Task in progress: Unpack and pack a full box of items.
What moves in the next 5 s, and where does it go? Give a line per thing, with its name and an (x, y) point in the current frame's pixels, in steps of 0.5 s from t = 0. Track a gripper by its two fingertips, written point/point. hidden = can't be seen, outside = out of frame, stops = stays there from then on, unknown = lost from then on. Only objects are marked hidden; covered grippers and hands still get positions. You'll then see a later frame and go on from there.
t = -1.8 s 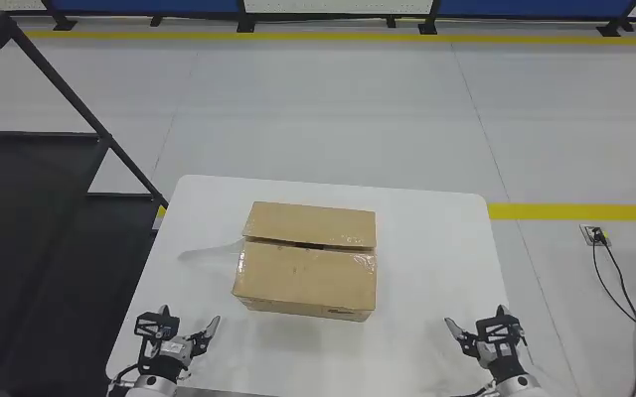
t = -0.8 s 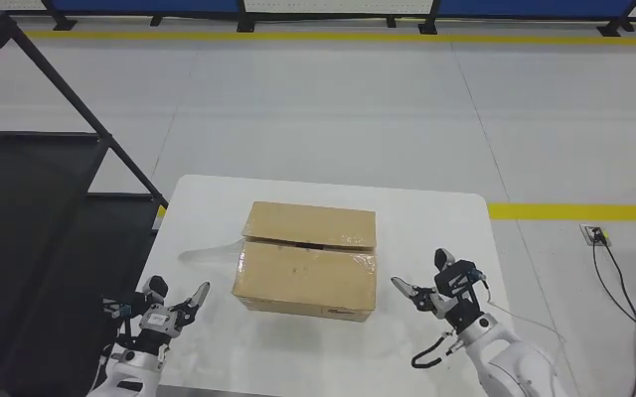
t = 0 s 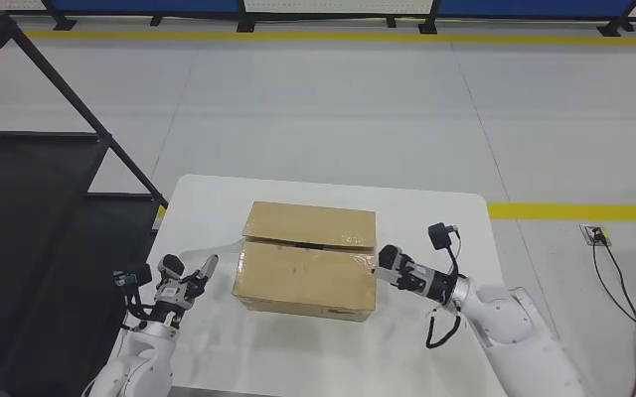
robot's left gripper: (170, 258)/(218, 257) (171, 257)/(218, 255) (187, 262)/(234, 282) (206, 289)/(248, 327) (207, 289)/(250, 327) (208, 289)/(250, 327) (208, 289)/(250, 327) (207, 289)/(250, 327) (213, 291)/(255, 331) (216, 296)/(256, 339) (223, 297)/(261, 344)
robot's right gripper: (373, 272)/(382, 252) (385, 292)/(370, 259) (367, 372)/(357, 315) (378, 355)/(357, 309) (384, 316)/(360, 286) (376, 244)/(365, 258) (369, 207)/(358, 222) (370, 194)/(361, 208) (352, 156)/(355, 182) (343, 158)/(354, 192) (342, 157)/(355, 190)

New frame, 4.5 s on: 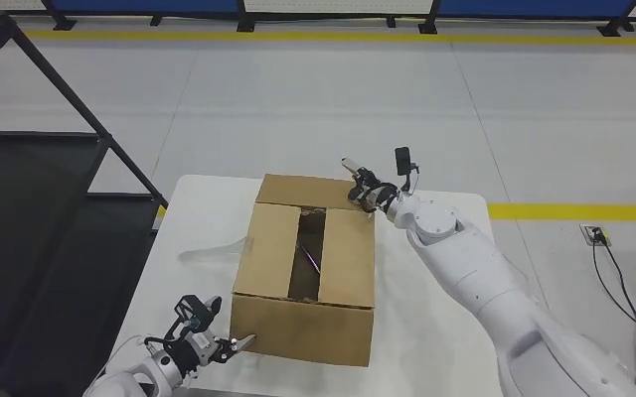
robot's left gripper: (216, 296)/(256, 339) (223, 297)/(261, 344) (164, 276)/(213, 290) (191, 271)/(240, 281) (196, 274)/(244, 287) (183, 277)/(231, 290) (192, 280)/(243, 306) (205, 266)/(258, 288) (179, 259)/(231, 271) (148, 269)/(198, 271) (152, 280)/(200, 278)
robot's right gripper: (343, 158)/(354, 192) (342, 157)/(355, 190) (329, 156)/(333, 179) (303, 195)/(311, 211) (281, 222)/(307, 238) (274, 219)/(294, 239) (273, 197)/(281, 222) (251, 198)/(258, 221) (253, 205)/(259, 222) (277, 194)/(278, 208) (294, 198)/(291, 205)

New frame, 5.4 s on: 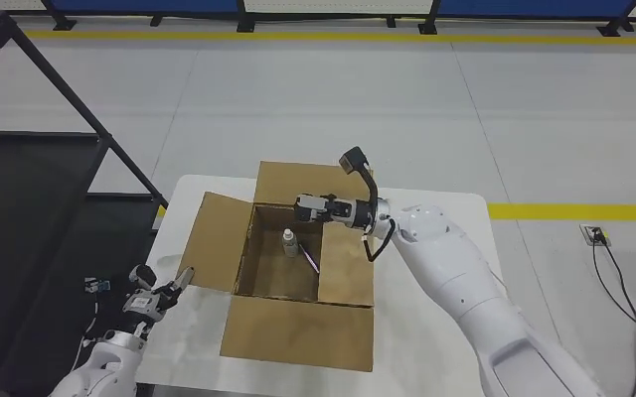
robot's left gripper: (142, 268)/(194, 269) (155, 239)/(218, 262) (267, 235)/(320, 268) (291, 239)/(338, 268) (308, 268)/(337, 272) (328, 273)/(351, 271) (346, 251)/(372, 259) (392, 250)/(431, 266) (399, 262)/(442, 273) (380, 231)/(415, 246) (256, 226)/(278, 244)
robot's right gripper: (300, 199)/(296, 206) (327, 196)/(319, 198) (401, 215)/(386, 205) (422, 221)/(403, 210) (436, 222)/(416, 207) (457, 226)/(433, 211) (472, 226)/(445, 210) (548, 240)/(509, 218) (580, 253)/(536, 231) (572, 252)/(529, 228) (422, 263)/(420, 220)

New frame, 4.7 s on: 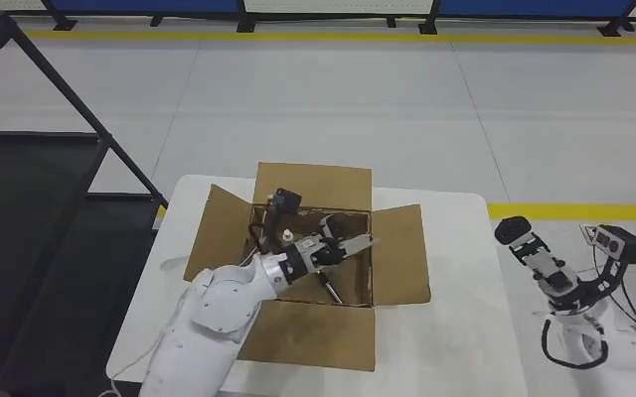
small spray can: (329, 249) (329, 249) (329, 249) (329, 249) (326, 248) (329, 235) (417, 207) (477, 222) (464, 251) (454, 259) (454, 259)
robot's left gripper: (340, 223)/(371, 240) (202, 243)/(212, 262) (151, 289)/(136, 329) (163, 293)/(149, 339) (163, 293)/(149, 339) (163, 293)/(149, 339) (163, 293)/(149, 339) (163, 293)/(149, 339) (163, 293)/(149, 339) (163, 293)/(149, 339) (138, 289)/(123, 332)
robot's right gripper: (537, 255)/(503, 220) (355, 278)/(372, 229) (306, 272)/(339, 230) (312, 261)/(348, 228) (312, 253)/(331, 235) (309, 242)/(318, 232) (424, 178)/(440, 172) (473, 219)/(487, 216) (458, 245)/(471, 244) (440, 252)/(480, 247) (415, 216)/(464, 195)

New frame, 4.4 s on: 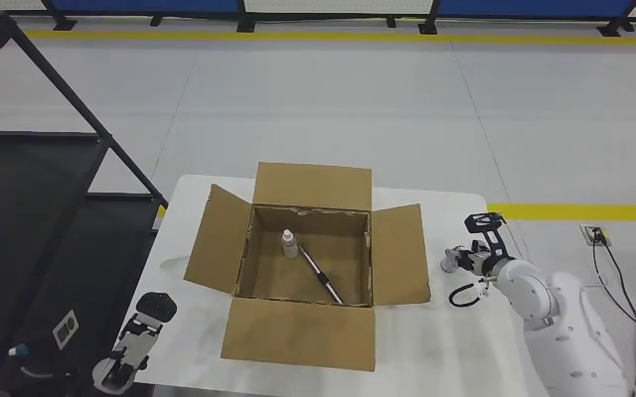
small white bottle: (289, 243) (289, 243) (289, 243) (289, 243) (289, 243) (289, 243) (288, 243) (282, 245) (270, 238) (285, 226) (395, 235)
robot's left gripper: (163, 293)/(149, 339) (153, 290)/(140, 333) (95, 303)/(65, 343) (96, 314)/(64, 356) stops
robot's right gripper: (443, 251)/(475, 247) (436, 216)/(487, 205) (302, 278)/(338, 229) (265, 266)/(303, 227) (271, 264)/(310, 229) (276, 263)/(312, 227) (266, 264)/(301, 227) (274, 247)/(283, 239) (260, 235)/(267, 227) (272, 219)/(281, 211) (393, 224)/(408, 220)

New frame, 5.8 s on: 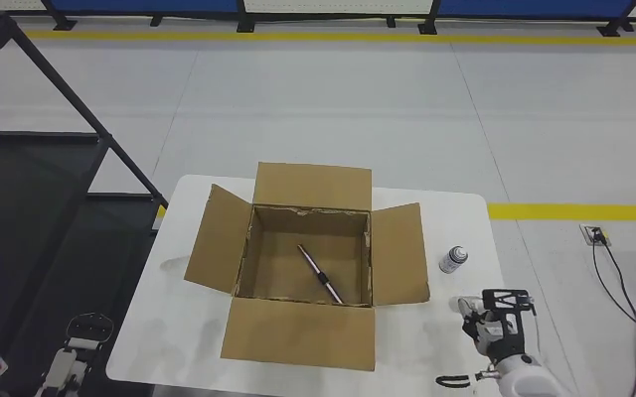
small white bottle: (470, 308) hidden hidden hidden hidden (458, 296) (458, 296) (458, 296) (458, 296) hidden hidden
pink and black rod: (320, 274) (320, 274) (320, 274) (320, 274) (320, 274) (320, 274) (320, 274) (319, 271) (317, 266) (348, 252) (386, 237)
robot's right gripper: (463, 299)/(476, 300) (455, 289)/(466, 289) (438, 283)/(491, 285) (360, 242)/(423, 213) (292, 247)/(335, 208) (291, 281)/(331, 250) (308, 285)/(329, 270) (310, 286)/(330, 272) (318, 267)/(319, 266) (296, 249)/(297, 248) (324, 221)/(326, 221)

